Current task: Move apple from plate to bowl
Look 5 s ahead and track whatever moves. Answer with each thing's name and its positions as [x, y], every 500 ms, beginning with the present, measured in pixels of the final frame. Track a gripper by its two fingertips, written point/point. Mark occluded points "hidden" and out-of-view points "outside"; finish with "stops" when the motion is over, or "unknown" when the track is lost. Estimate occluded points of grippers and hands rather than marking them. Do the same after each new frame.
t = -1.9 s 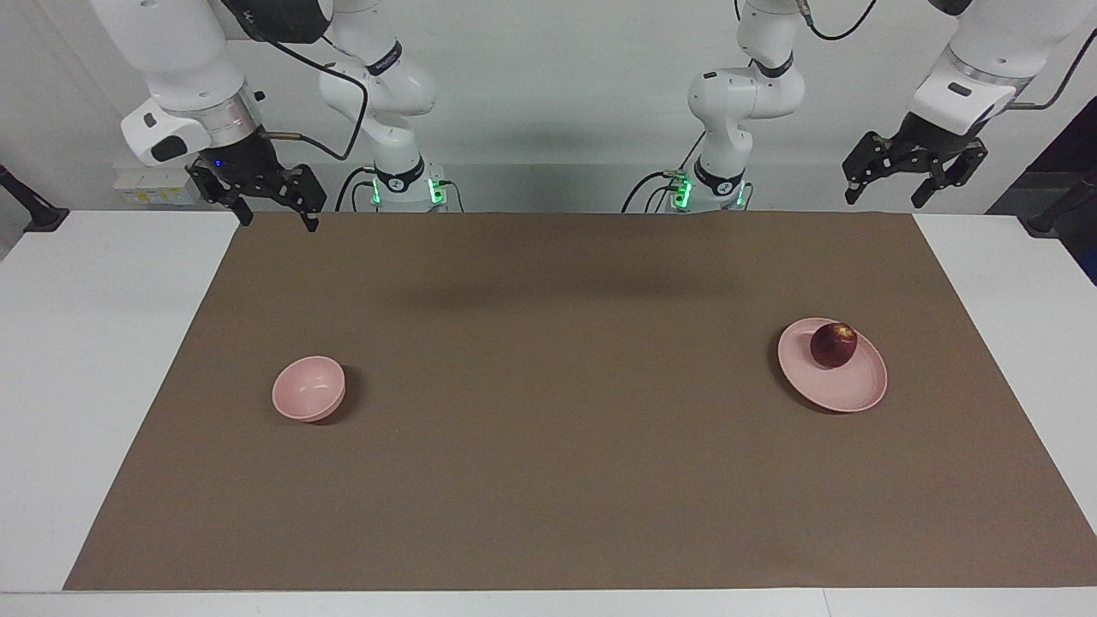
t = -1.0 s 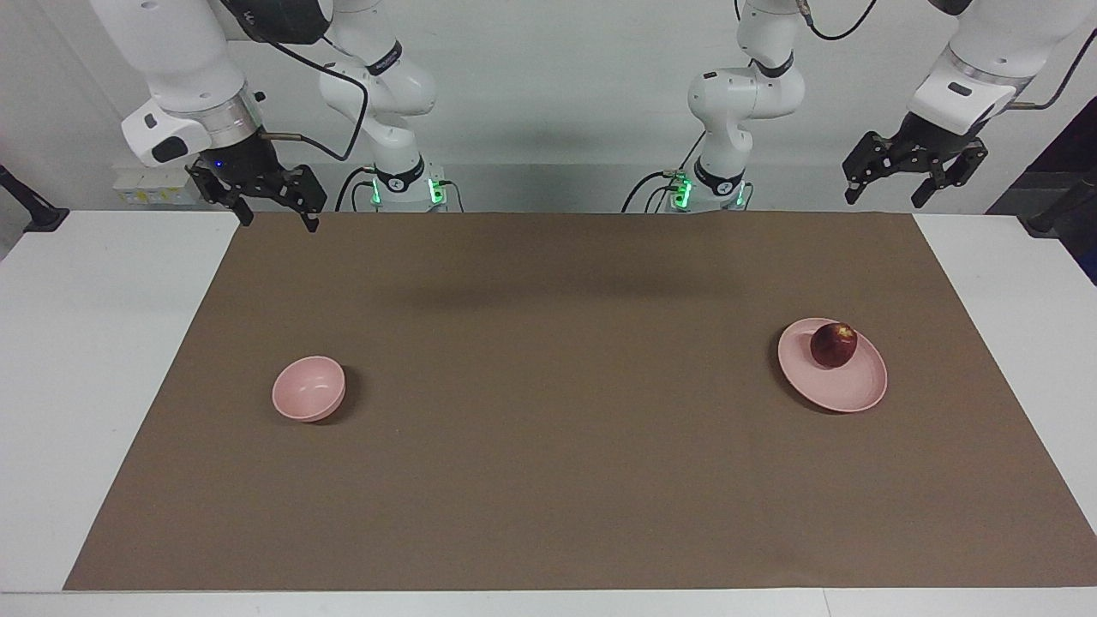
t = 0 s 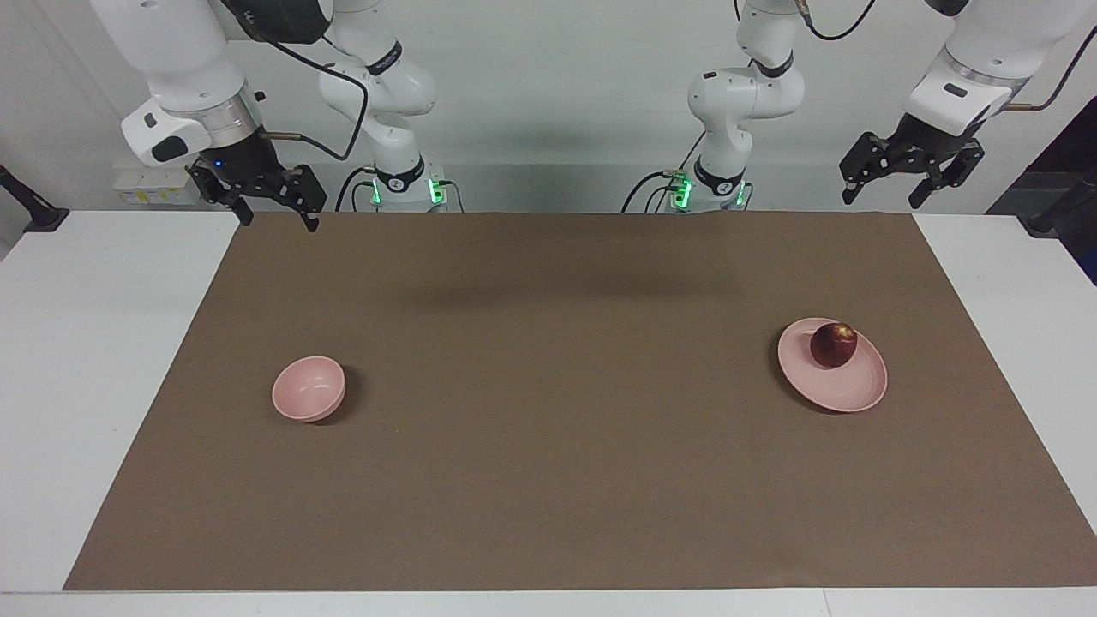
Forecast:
red apple: [833, 344] [833, 344] [833, 344] [833, 344] [833, 344] [833, 344] [833, 344] [833, 344] [838, 346] [836, 342] [795, 333]
robot's left gripper: [850, 199]/[912, 202] [852, 204]/[913, 207] [853, 202]/[914, 205] [848, 204]/[910, 207] [857, 245]/[916, 247] [846, 304]/[898, 304] [818, 343]/[866, 343] [818, 348]/[863, 346] [824, 349]/[858, 348] [829, 348]/[866, 348] [782, 331]/[817, 335]
robot's right gripper: [251, 220]/[312, 226] [251, 220]/[312, 226] [250, 220]/[312, 226] [250, 220]/[312, 226] [250, 220]/[312, 226] [250, 220]/[312, 226] [250, 220]/[312, 226] [250, 220]/[312, 226] [251, 219]/[312, 225] [300, 238]/[351, 246] [386, 253]/[423, 272]

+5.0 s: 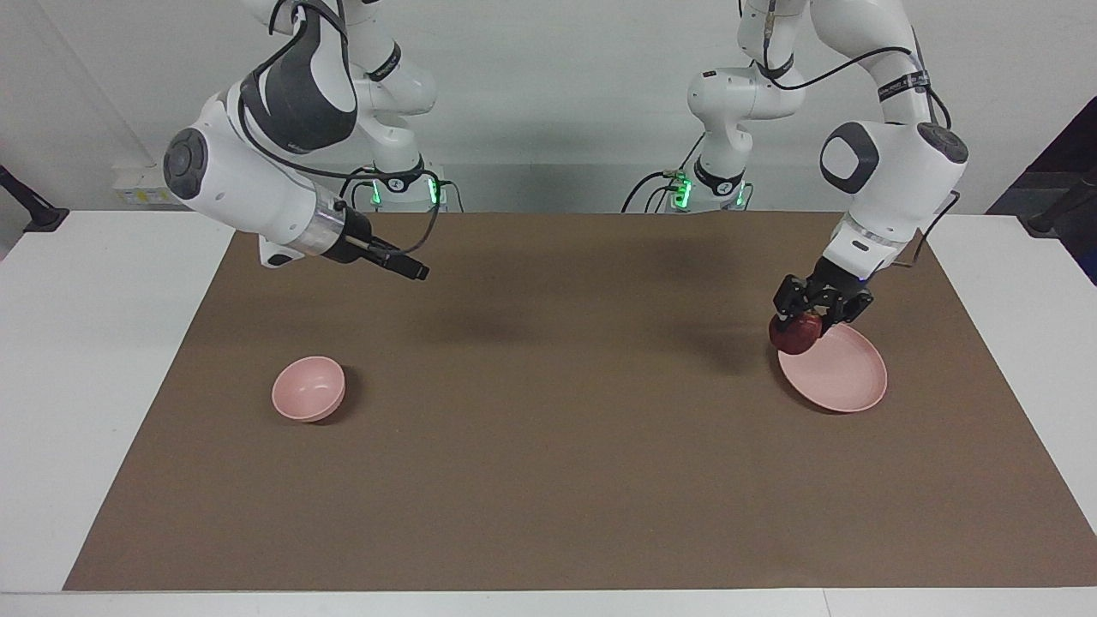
red apple: [795, 333] [733, 320] [686, 302] [649, 283] [629, 276] [624, 271] [624, 271] [584, 293] [520, 323] [435, 355] [342, 376]
robot's left gripper: [782, 331]/[817, 335] [722, 317]/[748, 326] [680, 297]/[698, 310] [643, 275]/[658, 291] [622, 270]/[639, 288] [614, 266]/[631, 283] [615, 264]/[632, 282] [618, 260]/[641, 281] [668, 285]/[703, 301] [733, 305]/[781, 314] [791, 300]/[847, 306]
robot's right gripper: [386, 253]/[423, 272] [476, 261]/[498, 291] [547, 266]/[557, 304] [602, 269]/[605, 310] [617, 261]/[622, 301] [626, 260]/[632, 293] [627, 260]/[633, 293] [595, 282]/[599, 314] [515, 322]/[524, 349] [426, 360]/[450, 375] [324, 383]/[363, 386]

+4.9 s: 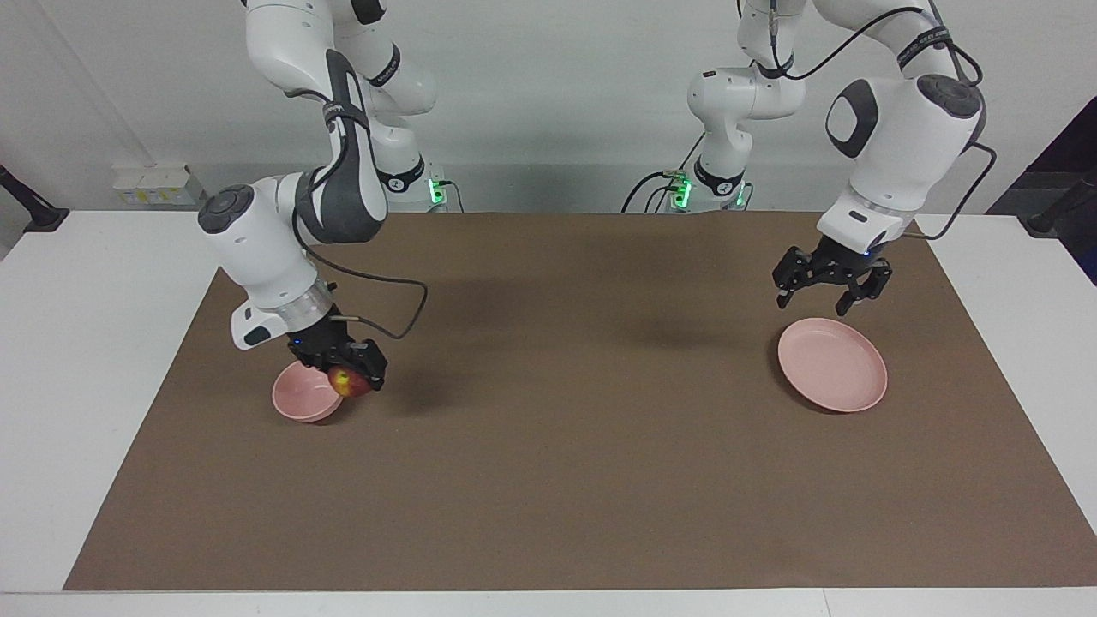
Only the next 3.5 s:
red apple: [351, 375] [291, 382] [307, 389] stops
robot's left gripper: [783, 305]/[837, 312] [842, 246]/[905, 252] [862, 216]/[927, 220] stops
robot's right gripper: [343, 380]/[380, 386] [268, 390]/[312, 390] [289, 395]/[333, 395] [270, 366]/[323, 365] [251, 298]/[308, 300] [264, 230]/[323, 235] stops

